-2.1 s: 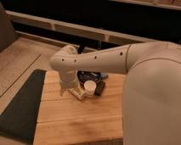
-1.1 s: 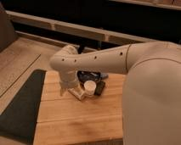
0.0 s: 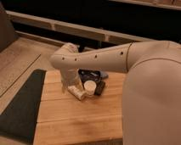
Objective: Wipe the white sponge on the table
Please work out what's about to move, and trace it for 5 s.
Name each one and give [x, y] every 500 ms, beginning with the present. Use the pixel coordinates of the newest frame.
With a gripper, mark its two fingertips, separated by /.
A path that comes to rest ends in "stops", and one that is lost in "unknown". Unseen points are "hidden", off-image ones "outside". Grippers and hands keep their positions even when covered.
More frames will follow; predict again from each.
robot's right gripper: [65, 93]/[82, 91] [70, 82]/[87, 78] [74, 78]/[91, 74] [87, 69]/[104, 66] [104, 66]/[121, 64] [107, 65]/[124, 65] [116, 60]/[131, 60] [109, 63]/[122, 63] [109, 63]/[122, 62] [107, 66]/[119, 63] [108, 70]/[120, 66]

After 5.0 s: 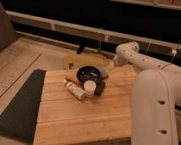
grey-blue sponge: [103, 73] [103, 73] [103, 73] [103, 73] [103, 73] [103, 74] [103, 74] [104, 76] [105, 78] [106, 75] [100, 75]
black bowl: [89, 76] [89, 76] [89, 76] [89, 76] [89, 76] [89, 76] [88, 76] [86, 77] [85, 78] stops
orange carrot: [73, 80] [73, 80] [73, 80] [73, 80] [73, 80] [73, 80] [72, 81] [71, 82] [69, 83] stops
robot's right gripper: [108, 70]/[120, 66] [106, 71]/[117, 67] [108, 70]/[119, 65] [105, 70]/[116, 66] [101, 74]/[111, 70] [103, 73]/[108, 71] [103, 74]/[103, 74] [101, 76]/[101, 75] [108, 77]/[109, 77] [107, 74]/[108, 74] [99, 74]/[99, 74]

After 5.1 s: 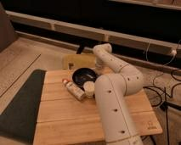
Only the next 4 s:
grey-blue sponge: [99, 75] [100, 78] [103, 76] [101, 74] [96, 75] [99, 77] [102, 78] [99, 77] [96, 76]
black bowl: [85, 78] [83, 80] [83, 80] [83, 80] [82, 81] stops
white plastic bottle: [75, 91] [73, 92] [73, 92] [73, 92] [71, 93] stops
orange carrot: [69, 83] [68, 83] [68, 83] [68, 83] [66, 83] stops
robot's right gripper: [98, 75]/[98, 74] [103, 78]/[104, 77] [108, 77]/[109, 76] [102, 74]/[103, 74] [95, 75]/[96, 75] [101, 78]/[102, 77] [105, 76]/[106, 76] [100, 75]/[101, 75] [94, 79]/[100, 75]

